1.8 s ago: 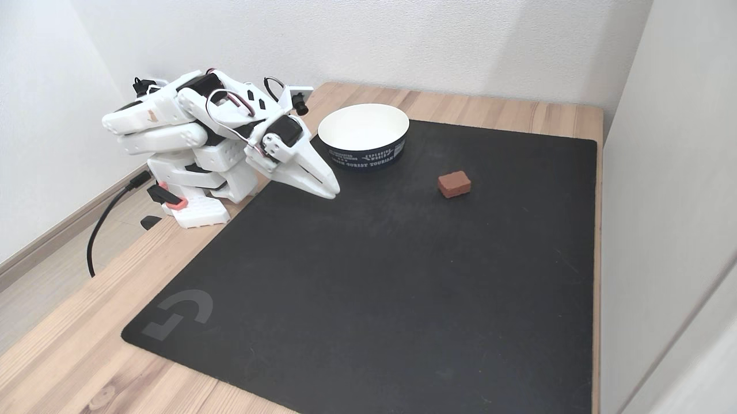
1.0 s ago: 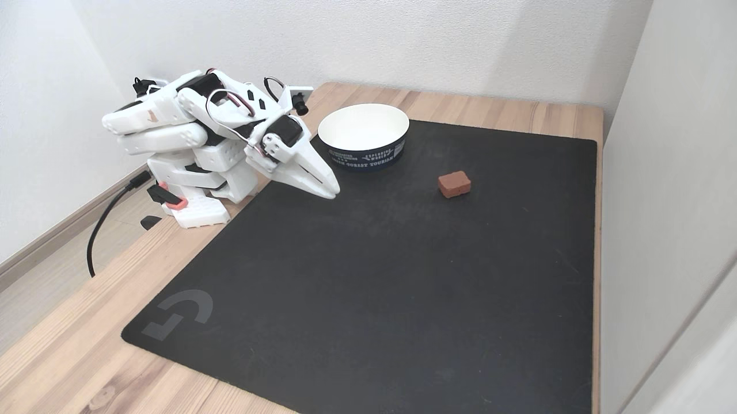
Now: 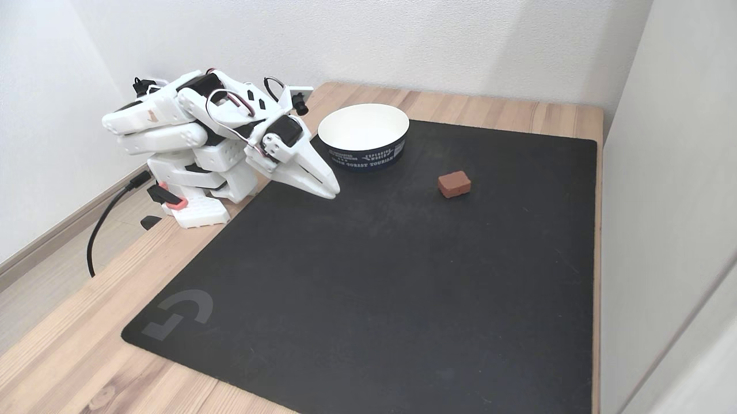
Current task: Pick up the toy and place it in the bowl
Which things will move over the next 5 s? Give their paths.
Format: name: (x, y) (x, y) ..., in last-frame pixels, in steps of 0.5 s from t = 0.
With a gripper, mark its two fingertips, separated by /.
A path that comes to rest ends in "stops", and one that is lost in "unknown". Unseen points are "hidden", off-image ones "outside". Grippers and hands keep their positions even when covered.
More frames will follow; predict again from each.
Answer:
gripper: (336, 196)/(336, 196) (336, 196)/(336, 196) (336, 196)/(336, 196) (336, 196)/(336, 196) (328, 175)/(328, 175) (365, 137)/(365, 137) (426, 130)/(426, 130) (452, 161)/(452, 161) (460, 156)/(460, 156) stops

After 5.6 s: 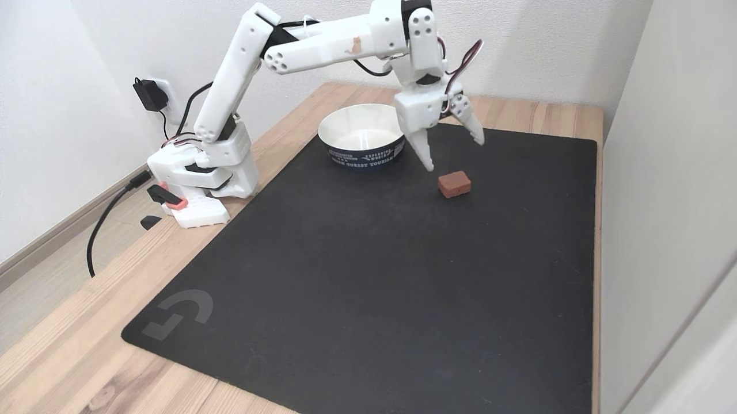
small brown block: (455, 184) (455, 184) (455, 184) (455, 184) (449, 188) (456, 150) (441, 118) (390, 110) (380, 119) (381, 132) (381, 140)
gripper: (434, 170)/(467, 158) (432, 176)/(464, 164) (430, 196)/(461, 186) (432, 202)/(463, 192) (432, 204)/(442, 201) (441, 189)/(448, 187) (431, 114)/(439, 110) (377, 111)/(383, 107) (360, 139)/(366, 136) (360, 140)/(376, 131) (369, 107)/(380, 97)

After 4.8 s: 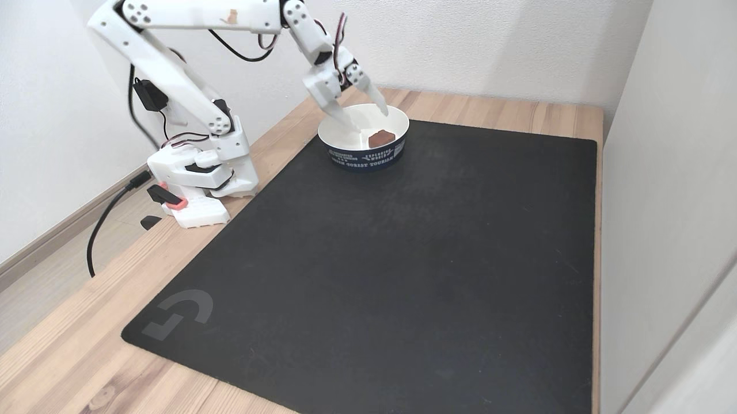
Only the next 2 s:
gripper: (363, 131)/(376, 121) (361, 109)/(361, 109) (336, 162)/(336, 161) (337, 192)/(337, 192) (335, 195)/(336, 195)

